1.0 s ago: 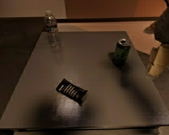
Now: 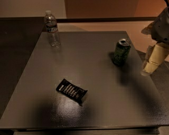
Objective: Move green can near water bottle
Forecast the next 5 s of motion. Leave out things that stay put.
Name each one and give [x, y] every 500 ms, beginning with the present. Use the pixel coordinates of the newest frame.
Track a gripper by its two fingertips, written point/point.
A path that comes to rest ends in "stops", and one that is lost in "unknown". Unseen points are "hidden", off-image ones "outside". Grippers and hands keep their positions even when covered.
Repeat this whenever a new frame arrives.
green soda can: [121, 52] [121, 52] [121, 52] [121, 52] [121, 52] [120, 52] [118, 51] [115, 47] [106, 39] [96, 34] [85, 34]
robot gripper: [144, 74]/[142, 32] [137, 71]/[140, 33] [130, 66]/[138, 32] [126, 65]/[135, 34] [123, 63]/[131, 36] [120, 59]/[128, 37] [118, 54]/[125, 38] [114, 48]/[119, 36] [105, 39]/[110, 28] [94, 35]/[98, 24] [83, 34]/[88, 23]

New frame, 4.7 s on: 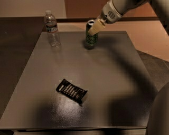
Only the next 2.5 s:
green soda can: [92, 33] [82, 34] [72, 36] [68, 38] [66, 40] [66, 40]
robot gripper: [90, 33]/[95, 22] [79, 34]/[85, 24] [69, 35]/[75, 25] [64, 37]/[70, 27] [62, 39]/[68, 28] [60, 43]/[68, 27]

